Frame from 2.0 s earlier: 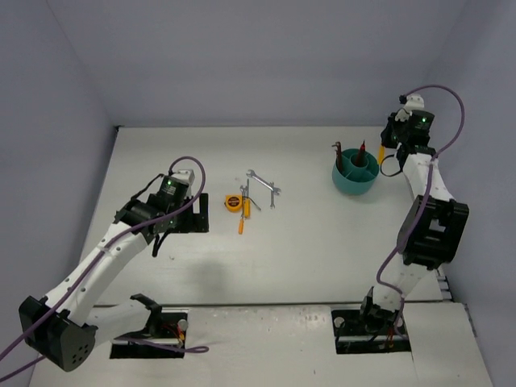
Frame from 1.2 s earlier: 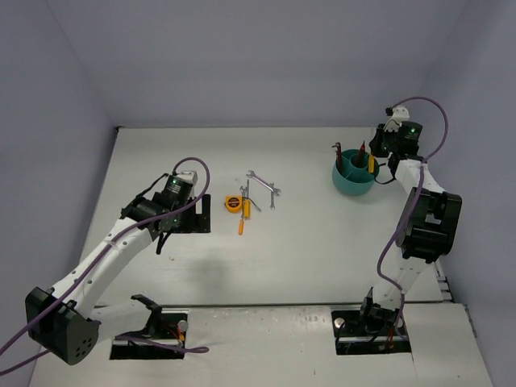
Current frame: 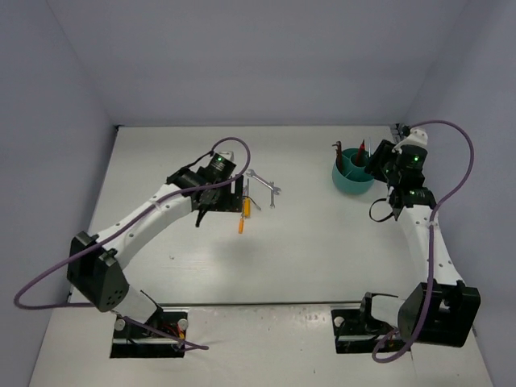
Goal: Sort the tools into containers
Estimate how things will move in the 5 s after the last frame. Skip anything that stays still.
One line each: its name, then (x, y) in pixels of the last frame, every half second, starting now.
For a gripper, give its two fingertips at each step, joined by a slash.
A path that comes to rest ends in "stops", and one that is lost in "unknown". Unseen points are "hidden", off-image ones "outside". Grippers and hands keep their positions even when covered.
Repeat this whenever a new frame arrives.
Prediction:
large yellow-handled screwdriver: (247, 201) (247, 201) (248, 200) (250, 200) (252, 202) (265, 216) (278, 199) (281, 198) (282, 198) (323, 180) (371, 158)
robot's left gripper: (212, 209)/(237, 210) (241, 208)/(254, 209) (246, 212)/(254, 212) (247, 213)/(253, 213) (249, 214)/(253, 214) (259, 229)/(264, 231) (269, 215)/(273, 217) (274, 208)/(278, 210) (277, 211)/(281, 213) (261, 209)/(285, 219) (222, 214)/(248, 218)
robot's right gripper: (369, 160)/(382, 165) (348, 181)/(363, 185) (345, 190)/(360, 194) (340, 191)/(356, 195) (337, 193)/(355, 196) (319, 199)/(335, 201) (295, 177)/(309, 181) (281, 177)/(294, 179) (286, 177)/(288, 177) (308, 170)/(311, 171) (388, 132)/(391, 132)

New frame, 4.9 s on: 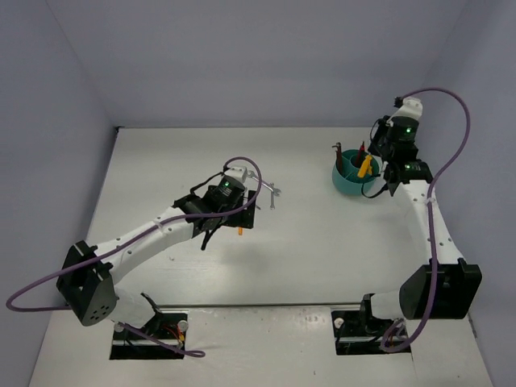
large yellow-handled screwdriver: (368, 160) (381, 151) (373, 156) (368, 159) stops
small orange-handled screwdriver: (240, 222) (240, 222) (240, 222) hidden hidden (240, 222) (240, 222) (242, 223) (260, 218) (287, 205) (288, 203)
robot's left gripper: (227, 214)/(252, 218) (217, 219)/(243, 222) (218, 220)/(243, 223) (219, 222)/(244, 226) (219, 223)/(244, 226) (227, 226)/(250, 227) (237, 227)/(250, 227) (240, 227)/(243, 227) (268, 211)/(271, 211) (285, 206)/(288, 207) (286, 204)/(289, 205)
robot's right gripper: (375, 137)/(378, 138) (383, 129)/(386, 129) (372, 133)/(375, 133) (367, 143)/(369, 143) (364, 145)/(374, 144) (386, 130)/(403, 133) (359, 163)/(376, 167) (353, 173)/(371, 177) (320, 175)/(335, 175) (284, 178)/(298, 176) (285, 176)/(298, 174)

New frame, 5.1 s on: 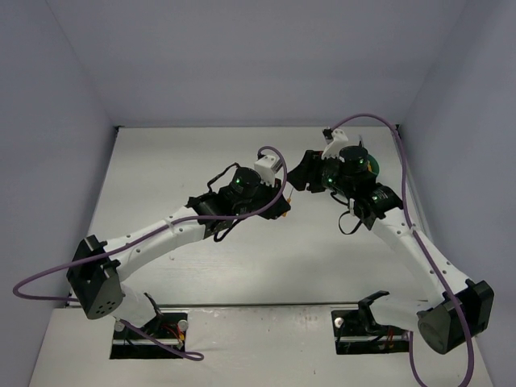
small orange-handled screwdriver: (288, 203) (288, 202) (319, 182) (375, 145) (378, 148) (373, 158) (372, 163) stops
robot's left gripper: (286, 205)/(289, 206) (287, 203)/(290, 204) (278, 200)/(295, 205) (242, 206)/(264, 208) (227, 214)/(250, 217) (226, 215)/(249, 219) (223, 216)/(246, 219) (214, 221)/(238, 223) (204, 222)/(229, 223) (195, 231)/(220, 231) (195, 233)/(220, 233)
robot's right gripper: (286, 176)/(297, 175) (285, 177)/(289, 177) (294, 171)/(296, 171) (376, 120)/(378, 120) (374, 136)/(376, 136) (369, 146)/(372, 145) (370, 142)/(381, 141) (318, 134)/(331, 131) (267, 182)/(278, 175) (261, 184)/(270, 177) (263, 185)/(266, 182)

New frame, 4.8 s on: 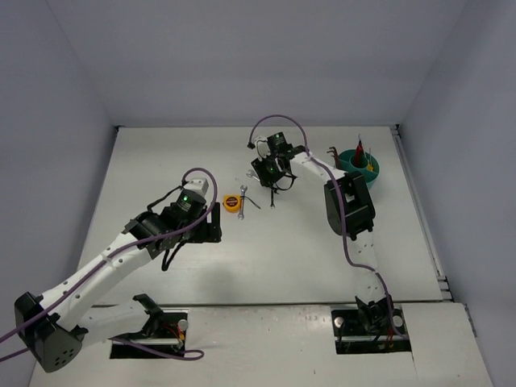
large silver wrench: (264, 182) (274, 198) (282, 209) (283, 210) (284, 211) (283, 213) (306, 183) (336, 151) (368, 159) (379, 152) (374, 154)
small silver wrench: (272, 195) (281, 205) (288, 213) stops
robot's left gripper: (194, 232)/(219, 232) (198, 234)/(223, 234) (207, 234)/(231, 235) (208, 232)/(232, 233) (208, 232)/(232, 232) (208, 232)/(232, 232) (205, 234)/(229, 235) stops
robot's right gripper: (262, 185)/(268, 180) (270, 196)/(273, 194) (283, 212)/(286, 210) (278, 209)/(286, 206) (277, 205)/(280, 204) (277, 207)/(280, 206) (280, 187)/(283, 185) (332, 142)/(336, 140) (367, 149)/(371, 149) (386, 136)/(390, 137) (379, 146)/(382, 148)

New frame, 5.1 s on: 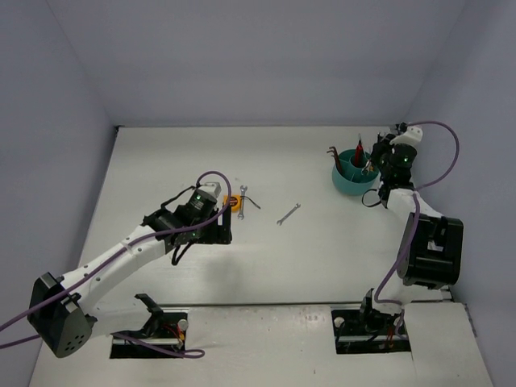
large silver wrench: (373, 155) (370, 163) (370, 164) (370, 171) (372, 177) stops
small silver wrench: (289, 214) (289, 214) (289, 214) (289, 214) (289, 214) hidden hidden (289, 214) (276, 224) (265, 233) (264, 233)
robot's left gripper: (206, 236)/(230, 237) (207, 236)/(231, 238) (207, 236)/(231, 238) (208, 237)/(231, 238) (210, 231)/(234, 233) (236, 210)/(256, 217) (275, 220)/(285, 227) (278, 220)/(286, 226) (272, 230)/(274, 231) (255, 238)/(260, 242) (261, 234)/(268, 238)
robot's right gripper: (377, 145)/(380, 146) (372, 154)/(375, 155) (372, 155)/(375, 156) (367, 162)/(375, 165) (373, 150)/(386, 155) (340, 181)/(360, 189) (339, 202)/(359, 210) (336, 209)/(357, 217) stops

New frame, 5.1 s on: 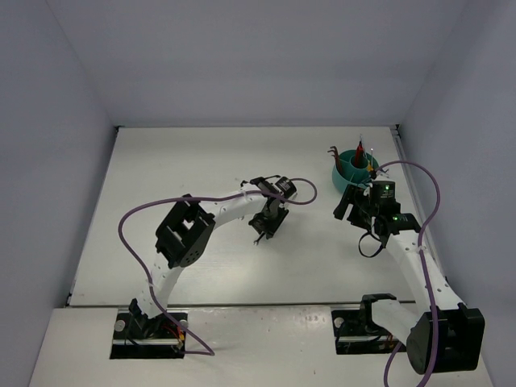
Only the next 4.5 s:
small silver wrench: (264, 233) (266, 230) (267, 223) (273, 220) (280, 216) (280, 214) (283, 213) (333, 179) (376, 163) (375, 169)
robot's left gripper: (261, 234)/(268, 238) (262, 234)/(264, 235) (265, 223)/(267, 224) (270, 221)/(272, 222) (278, 217)/(281, 218) (280, 215)/(282, 216) (280, 214)/(284, 215) (256, 207)/(271, 211) (234, 221)/(250, 224) (228, 221)/(245, 224)
robot's right gripper: (335, 212)/(357, 219) (329, 213)/(352, 219) (306, 208)/(326, 213) (296, 204)/(310, 207) (282, 197)/(295, 198) (279, 200)/(288, 200) (280, 197)/(282, 197) (331, 163)/(333, 164) (390, 144)/(392, 146) (383, 155)/(385, 156)

